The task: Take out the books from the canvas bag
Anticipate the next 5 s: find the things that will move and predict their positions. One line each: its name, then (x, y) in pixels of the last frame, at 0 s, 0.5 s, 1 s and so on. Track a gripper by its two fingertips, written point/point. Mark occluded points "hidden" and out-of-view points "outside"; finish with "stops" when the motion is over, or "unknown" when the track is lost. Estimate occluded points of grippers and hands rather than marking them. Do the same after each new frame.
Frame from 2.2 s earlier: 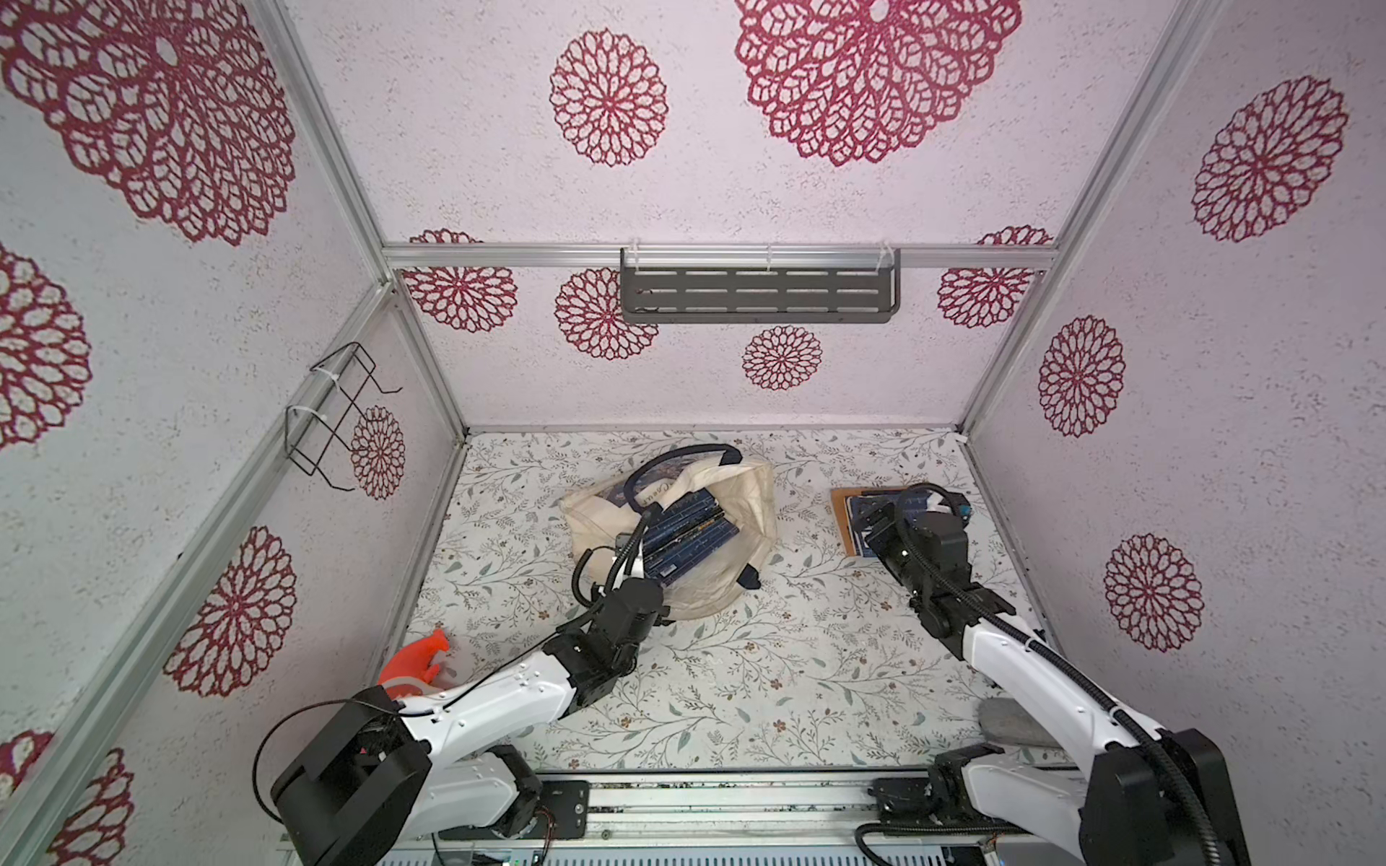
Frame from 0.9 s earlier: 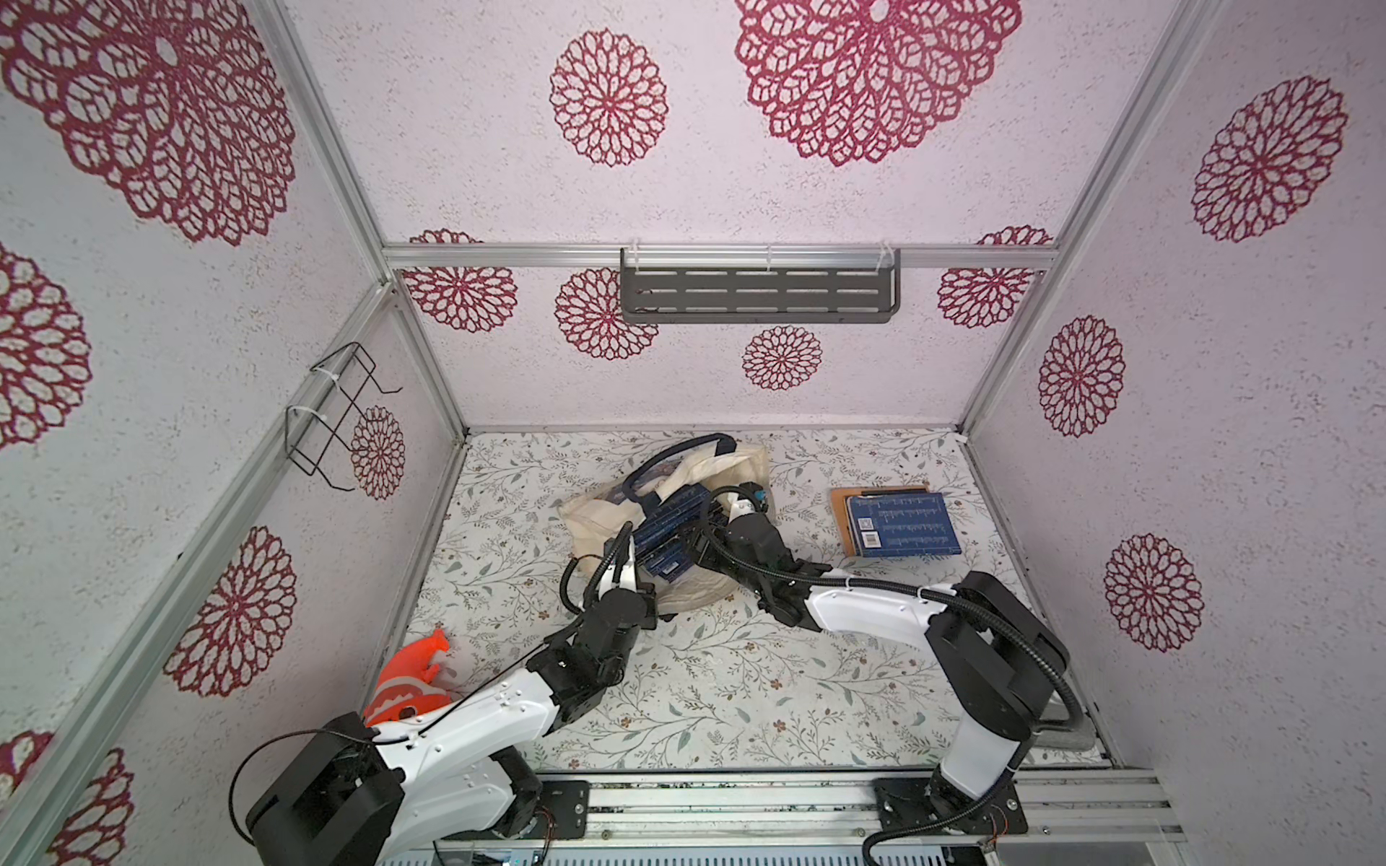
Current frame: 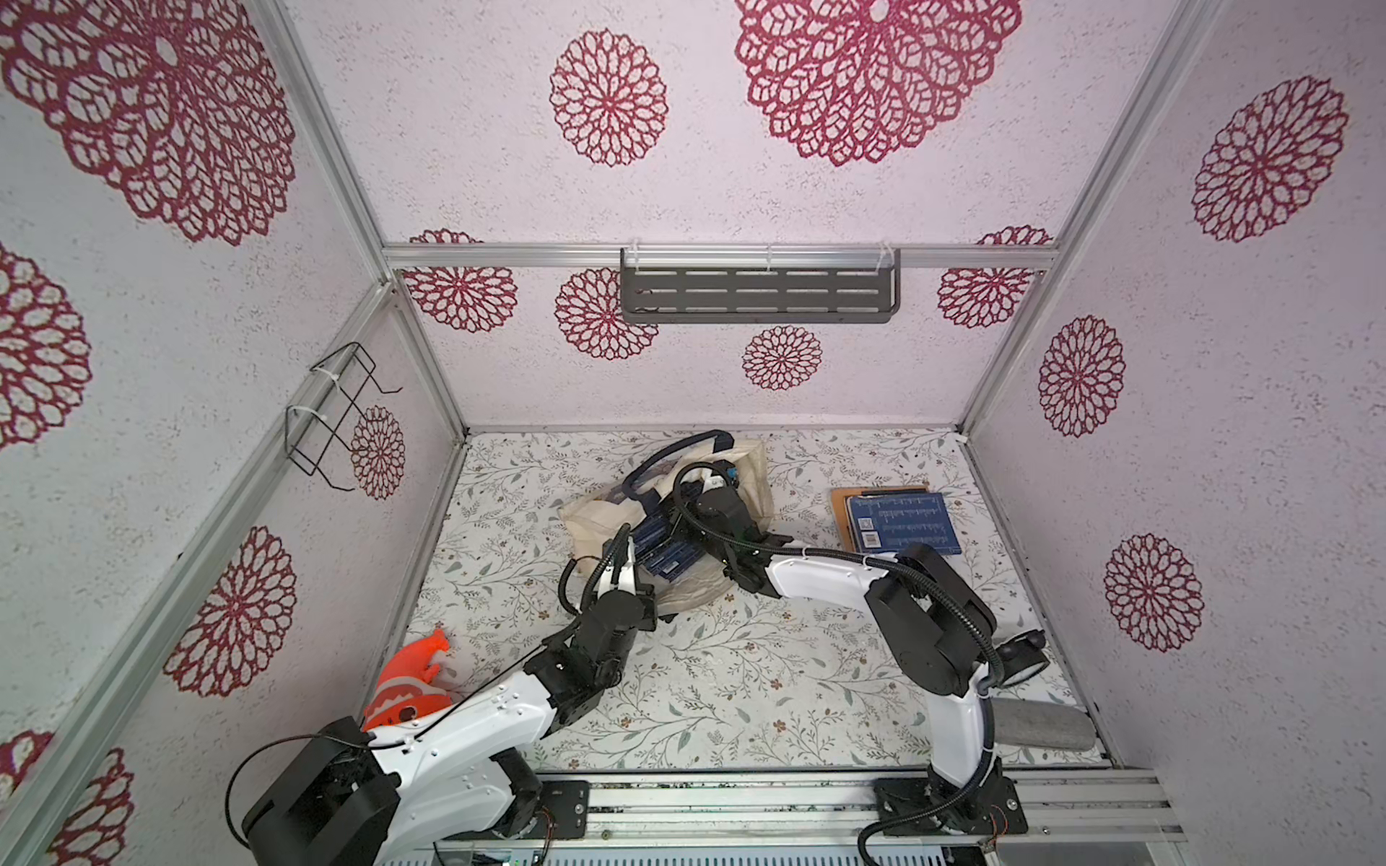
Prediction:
blue book: (669, 517) (669, 517) (672, 519) (679, 524) (702, 532) (789, 500) (841, 505) (891, 512) (910, 519) (904, 526) (901, 528)
robot's right gripper: (664, 504)/(676, 509) (651, 483)/(670, 491) (656, 488)/(660, 490) (682, 509)/(686, 511) (714, 525)/(718, 527) (800, 510)/(804, 510) (892, 495)/(897, 497) (931, 508)/(933, 512) (922, 532)/(923, 536) (917, 522)/(923, 547) (910, 519)/(921, 564)

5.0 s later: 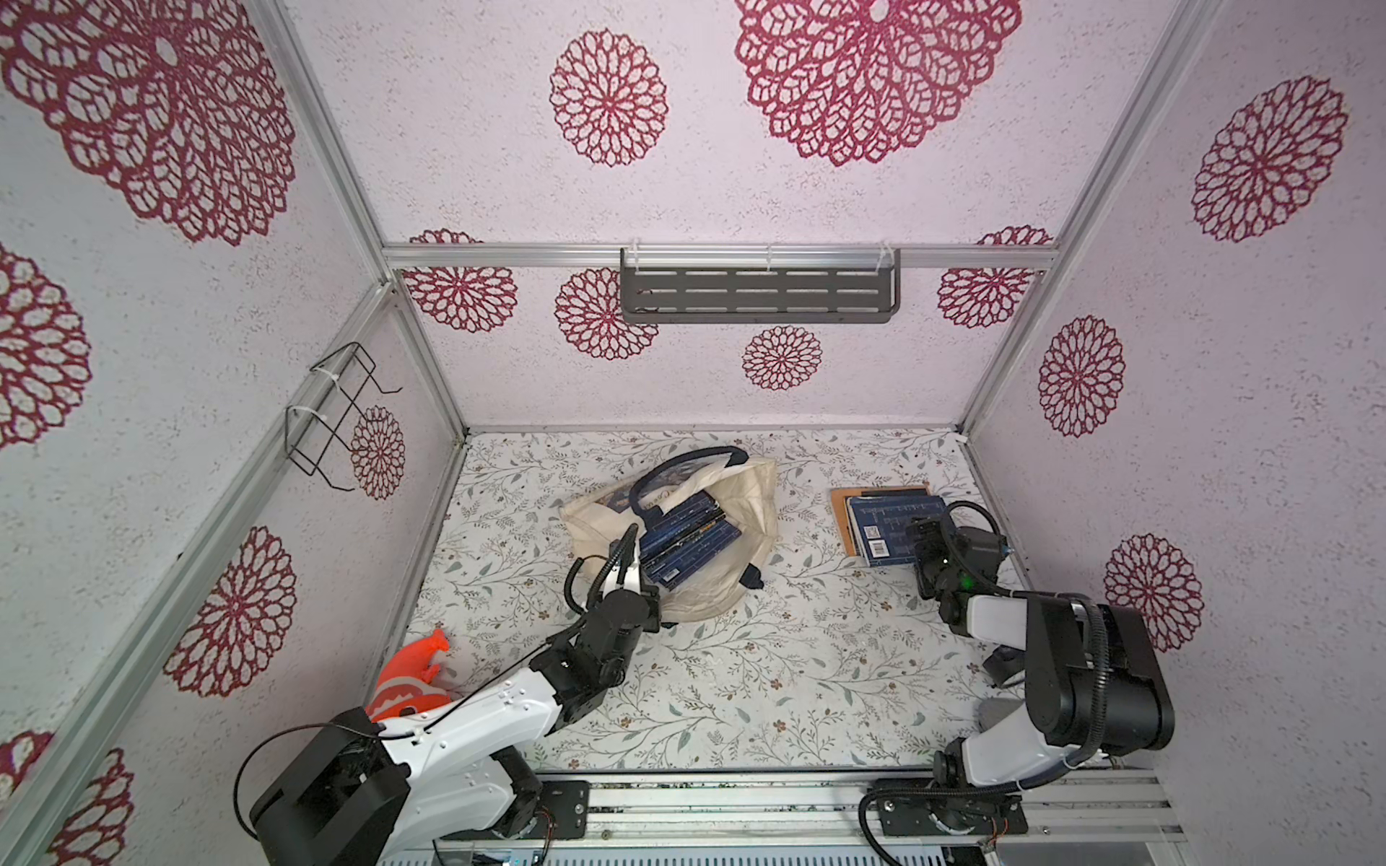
robot's right gripper: (909, 518)/(920, 562) (899, 506)/(910, 550) (895, 507)/(908, 553) (774, 513)/(797, 537) (691, 522)/(713, 536) (687, 530)/(715, 542) (660, 533)/(685, 543) (657, 520)/(678, 529) (659, 507)/(679, 516) (662, 502)/(674, 507) (657, 483)/(669, 488)

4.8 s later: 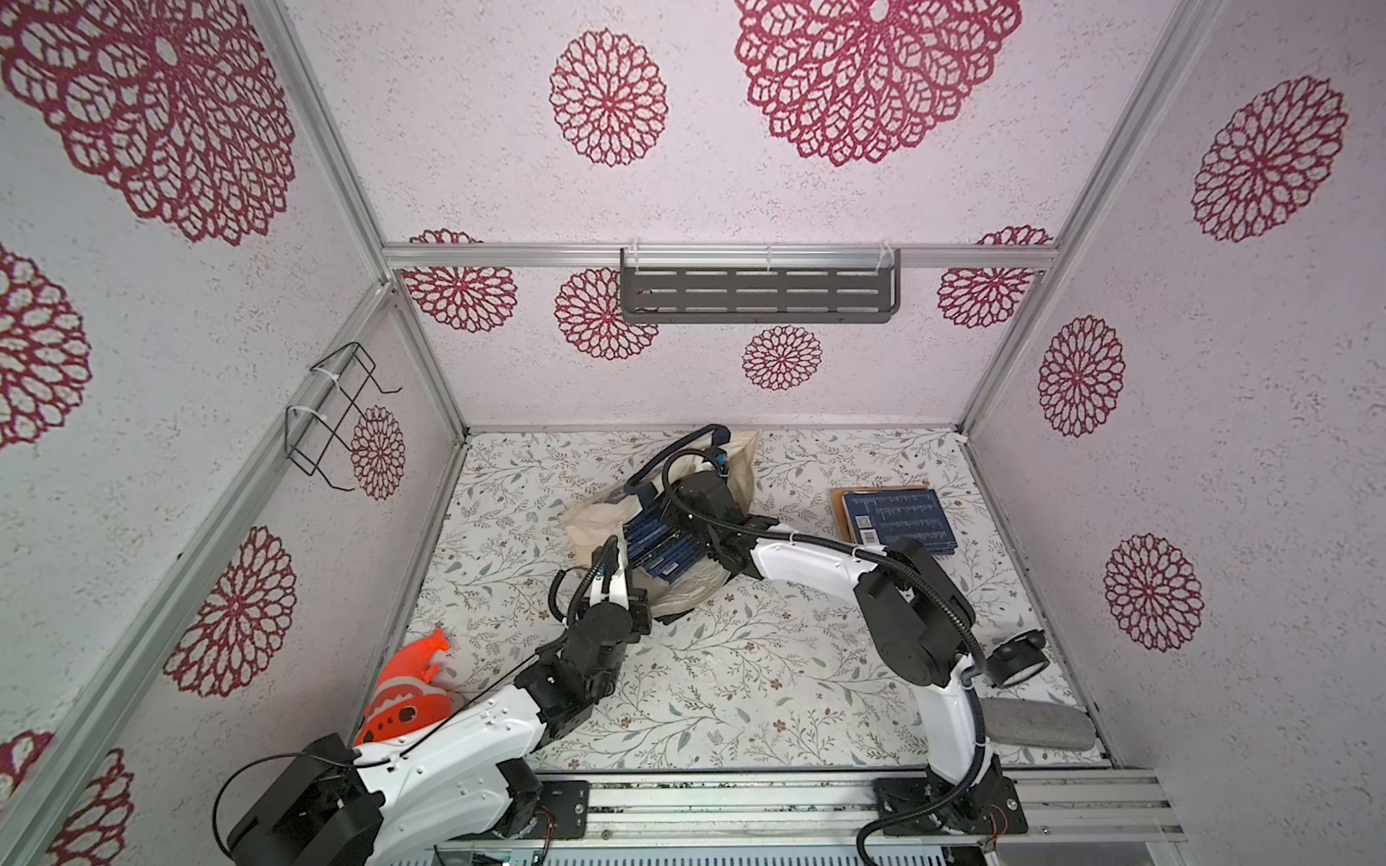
purple-navy book: (665, 515) (665, 515) (665, 515) (680, 526) (723, 517) (819, 503) (907, 494) (914, 505) (913, 509) (907, 518) (902, 520)
robot's right gripper: (660, 492)/(672, 497) (649, 483)/(664, 490) (655, 487)/(659, 490) (692, 512)/(696, 513) (728, 518)/(732, 518) (842, 491)/(847, 491) (918, 497)/(922, 500) (932, 511)/(934, 515) (933, 504)/(933, 507) (922, 530)/(922, 534) (919, 521)/(923, 553)

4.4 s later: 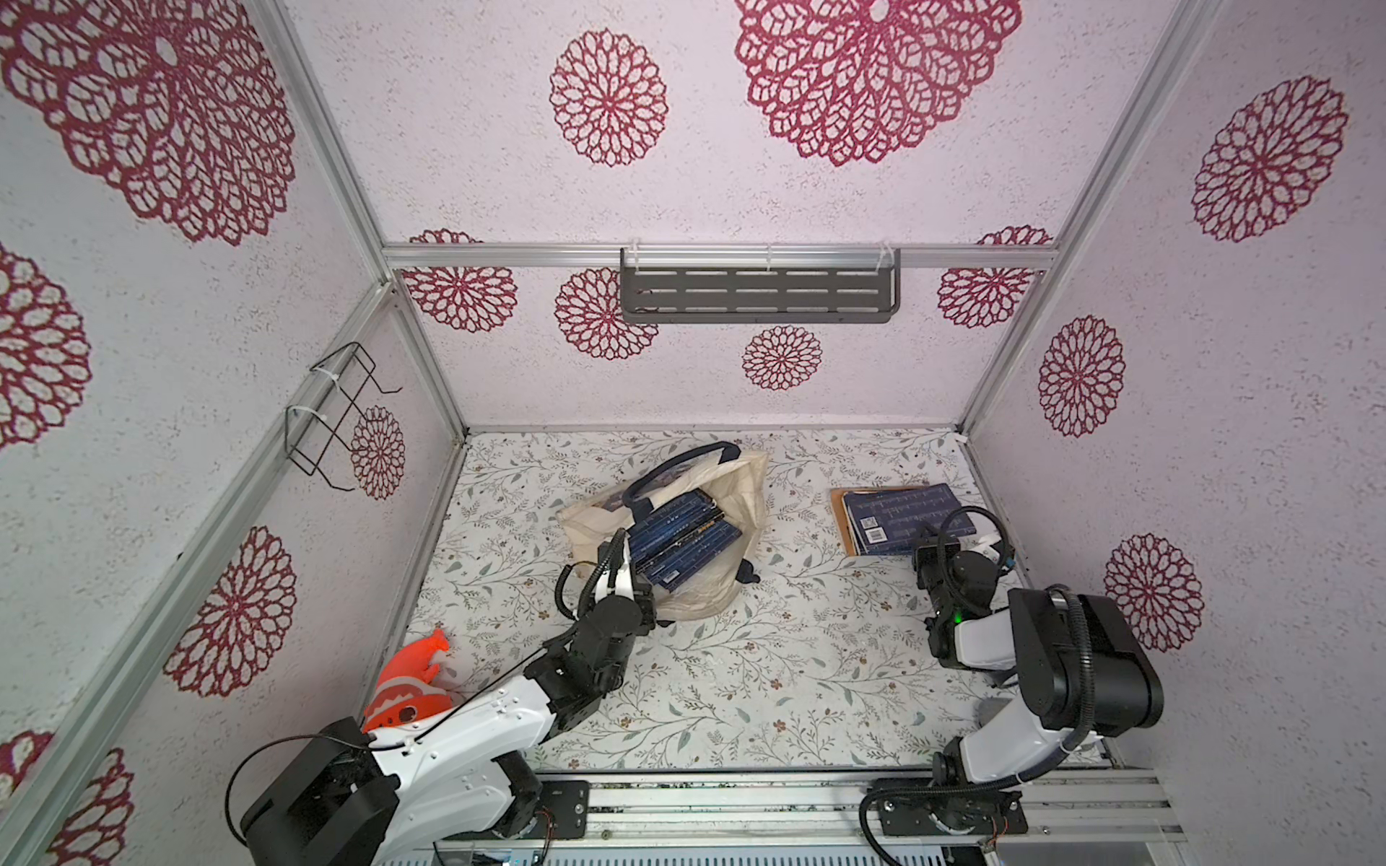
robot's right gripper: (922, 523)/(923, 527) (921, 526)/(924, 551) (909, 510)/(916, 555) (900, 499)/(908, 545) (906, 503)/(916, 551) (817, 499)/(848, 532) (702, 531)/(736, 543) (661, 546)/(691, 554) (666, 544)/(685, 553) (670, 533)/(685, 541) (672, 527)/(678, 532)

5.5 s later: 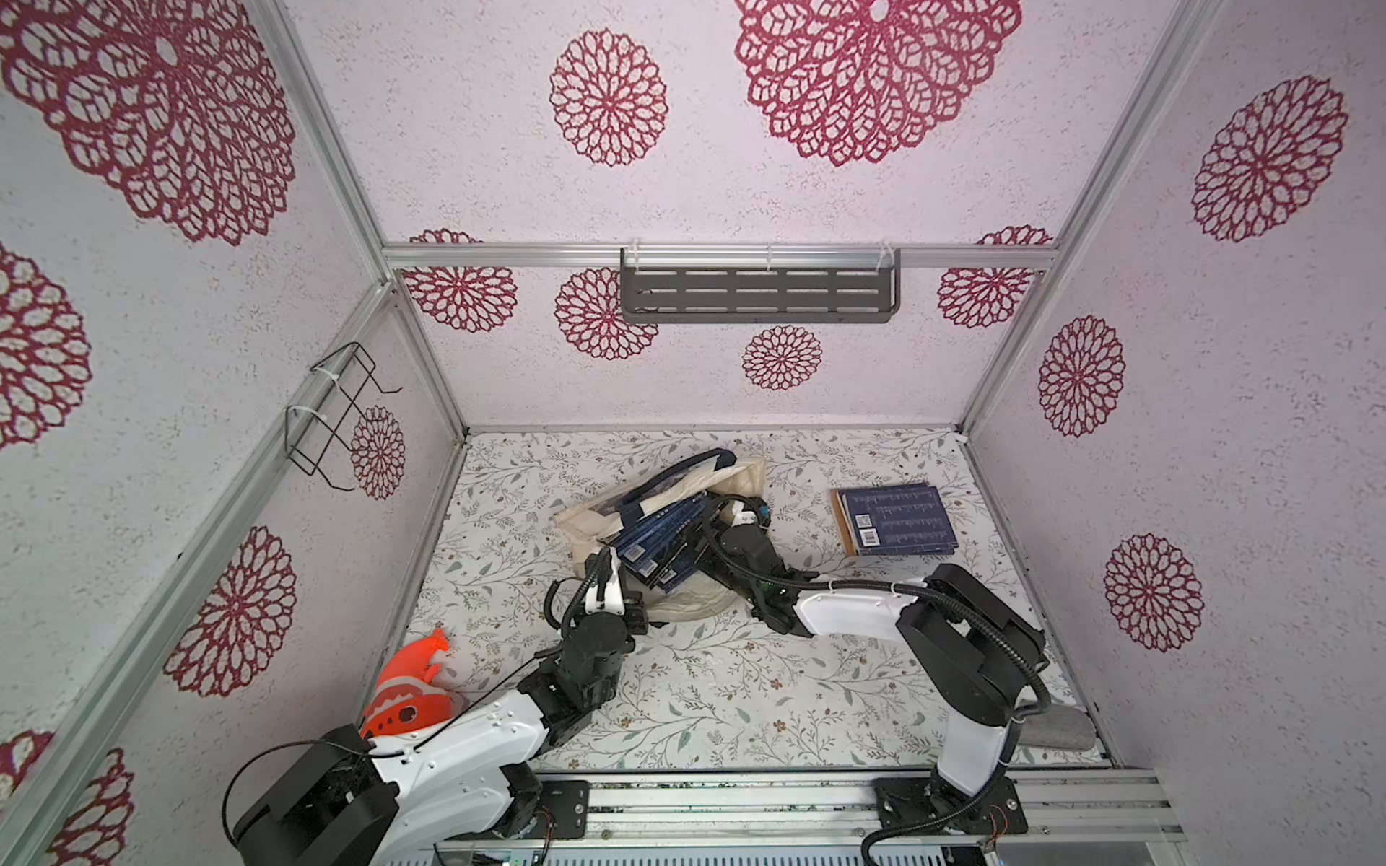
black book: (676, 537) (676, 541) (677, 545) (678, 548) (684, 547) (693, 547) (700, 552) (718, 551) (745, 547) (815, 552) (909, 563)
robot's right gripper: (688, 537)/(693, 540) (678, 537)/(696, 549) (680, 553)/(697, 568) (676, 557)/(689, 568) (686, 553)/(690, 557) (693, 543)/(710, 554) (696, 555)/(701, 558) (714, 555)/(720, 558) (743, 553)/(749, 555) (817, 535)/(823, 538) (896, 573)/(900, 578)

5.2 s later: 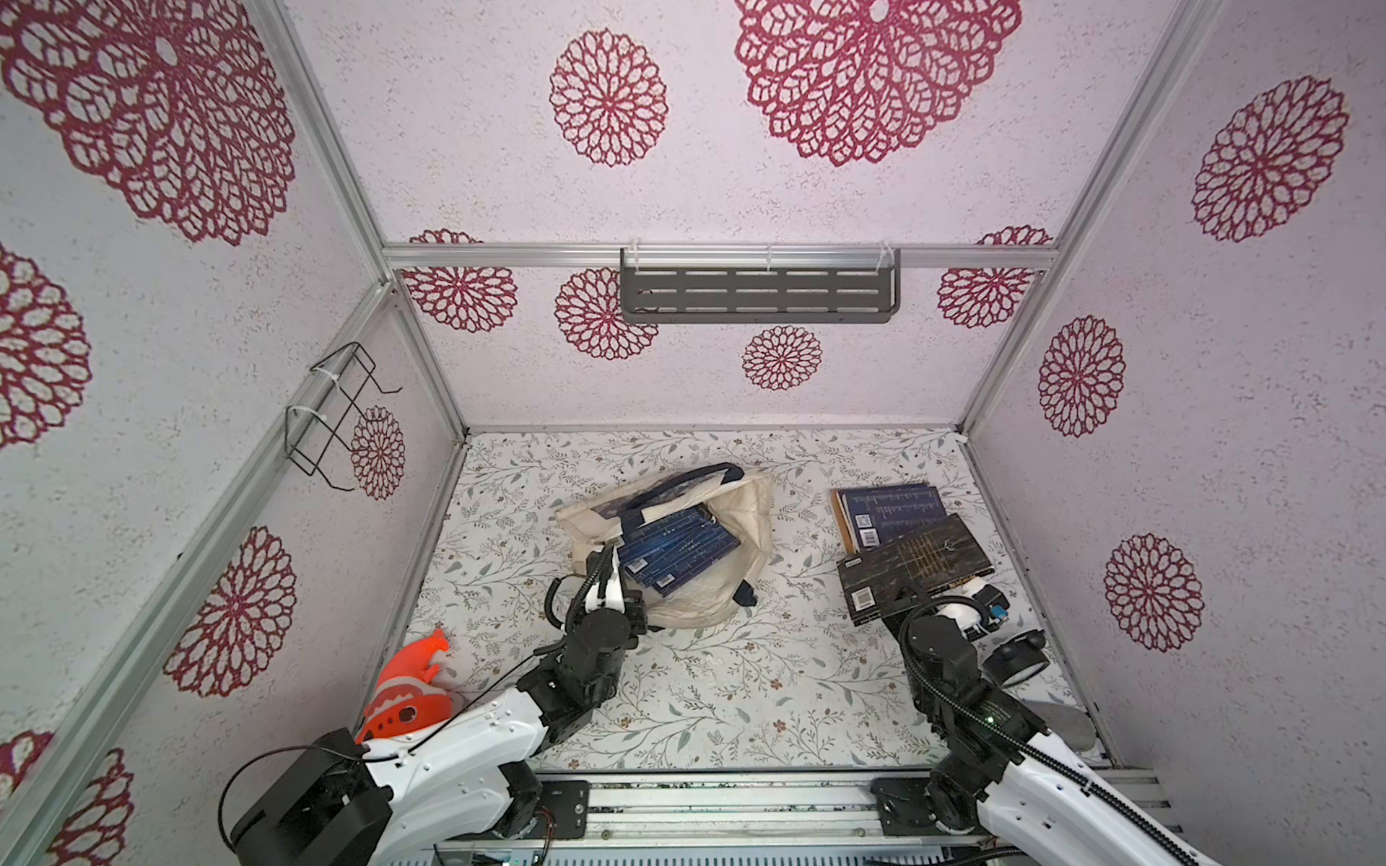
black book: (914, 569) (914, 594) stops
robot's right gripper: (902, 580)/(906, 585) (905, 606)/(908, 613) (903, 610)/(905, 618) (900, 600)/(902, 609) (893, 590)/(898, 610) (882, 569)/(897, 618) (893, 567)/(910, 617) (812, 533)/(836, 567) (714, 542)/(736, 560) (694, 548)/(722, 564) (683, 555)/(711, 569)

